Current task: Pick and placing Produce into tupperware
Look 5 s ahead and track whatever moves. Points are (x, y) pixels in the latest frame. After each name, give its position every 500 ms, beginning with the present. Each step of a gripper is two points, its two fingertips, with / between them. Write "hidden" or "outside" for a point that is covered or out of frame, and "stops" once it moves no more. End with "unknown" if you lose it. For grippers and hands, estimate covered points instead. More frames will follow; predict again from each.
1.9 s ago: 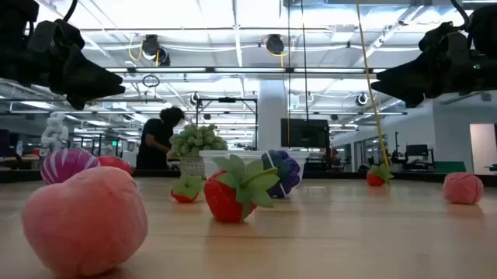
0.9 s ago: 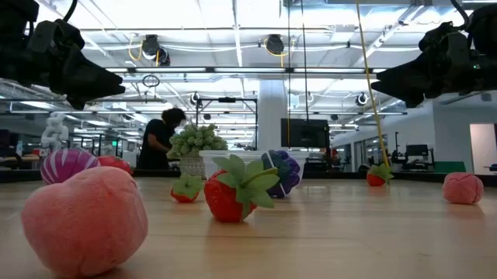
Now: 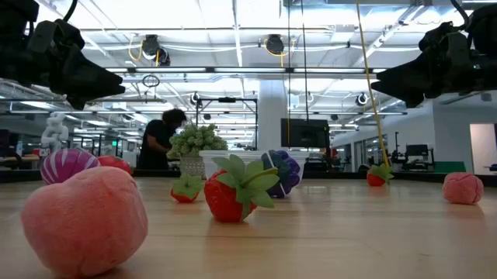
robot's left gripper: (126, 91)/(123, 83) (126, 91)/(123, 83) (127, 83)/(125, 74) outside (109, 60)/(109, 60) (104, 94)/(110, 95) (109, 126)/(127, 124) (106, 149)/(124, 148) (108, 152)/(125, 153) (114, 152)/(131, 152) (106, 165)/(121, 171)
robot's right gripper: (381, 83)/(376, 92) (381, 83)/(376, 92) (381, 55)/(375, 67) outside (368, 12)/(367, 21) (369, 17)/(367, 26) stops

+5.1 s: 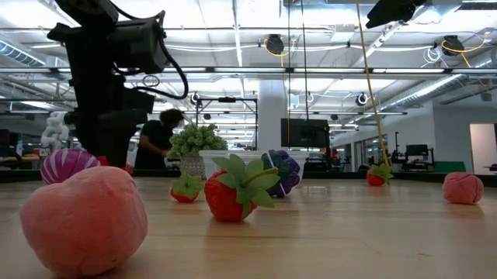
red plush strawberry: (111, 168) (111, 168) (113, 168) (112, 168) (113, 168) (98, 168) (80, 169) (61, 170) (46, 170) (44, 170) (37, 170)
robot's left gripper: (105, 168)/(121, 174) (104, 174)/(118, 181) (106, 175)/(118, 181) (143, 138)/(155, 137) (114, 143)/(128, 144) (106, 169)/(120, 175) (97, 178)/(111, 186) (89, 173)/(103, 181) (83, 165)/(97, 172) (71, 160)/(84, 166) (58, 164)/(70, 172)
robot's right gripper: (367, 19)/(366, 28) (363, 26)/(363, 34) (360, 27)/(359, 34) (355, 22)/(355, 30) stops

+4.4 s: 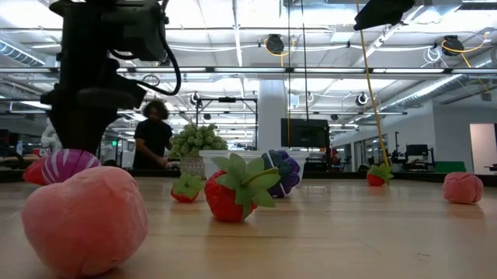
red plush strawberry: (46, 170) (39, 170) (32, 170) (25, 170) (13, 170) (13, 170) (13, 170) (28, 164) (96, 132) (177, 92) (218, 86)
robot's left gripper: (73, 160)/(87, 165) (64, 161)/(76, 169) (46, 166)/(58, 175) (40, 167)/(51, 176) (17, 178)/(29, 190) (18, 179)/(30, 190) (21, 180)/(31, 189) (30, 178)/(40, 187) (106, 147)/(118, 151) (187, 88)/(200, 85) (228, 94)/(239, 94)
robot's right gripper: (355, 22)/(355, 30) (355, 21)/(355, 30) (354, 21)/(355, 29) (355, 19)/(355, 28) (356, 17)/(356, 26) (356, 17)/(356, 26) (356, 17)/(356, 26) (356, 17)/(356, 26) (352, 13)/(353, 22) (353, 5)/(353, 14) outside/(358, 7)

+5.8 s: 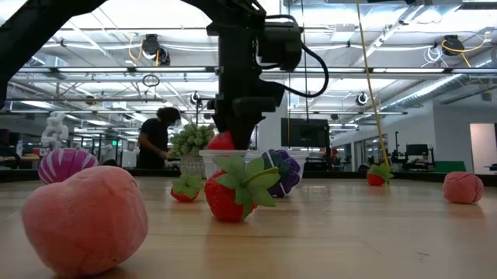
red plush strawberry: (223, 146) (226, 154) (229, 163) (231, 167) stops
robot's left gripper: (232, 152)/(241, 157) (238, 161)/(247, 166) (239, 166)/(248, 172) (240, 169)/(249, 175) (240, 169)/(248, 175) (240, 169)/(249, 175) (240, 169)/(249, 174) (239, 168)/(251, 176) (232, 131)/(244, 132) (201, 76)/(211, 74) (128, 103)/(134, 118)

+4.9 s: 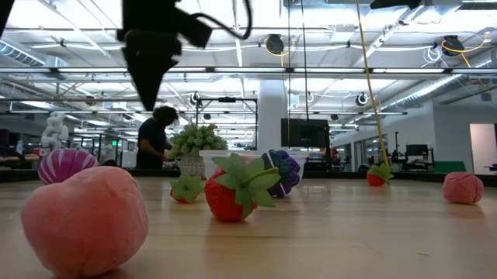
purple striped toy onion: (68, 170) (68, 170) (68, 170) (68, 170) (67, 170) (66, 170) (65, 170) (65, 166) (65, 161) (65, 156) (165, 88)
robot's left gripper: (142, 97)/(147, 111) (75, 125)/(102, 128) (69, 137)/(99, 136) (71, 137)/(105, 135) (61, 170)/(96, 169) (59, 181)/(94, 181) (61, 181)/(95, 181) (65, 181)/(90, 181) (65, 181)/(87, 181) (69, 169)/(92, 165) (169, 105)/(188, 89)

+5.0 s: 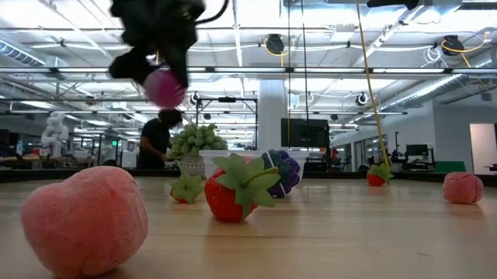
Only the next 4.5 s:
purple striped toy onion: (165, 88) (236, 75) (258, 122) (266, 145) (269, 148) (272, 153) (273, 156) (270, 161) (268, 165) (268, 166)
robot's left gripper: (169, 105)/(188, 89) (244, 85)/(260, 74) (256, 130)/(271, 126) (267, 148)/(282, 148) (270, 156)/(285, 158) (275, 155)/(290, 156) (274, 159)/(288, 162) (270, 161)/(285, 165) (265, 161)/(284, 166) (267, 131)/(283, 132)
robot's right gripper: outside/(367, 8) outside/(367, 8) outside/(367, 8) (364, 2)/(364, 12) (356, 12)/(356, 21) stops

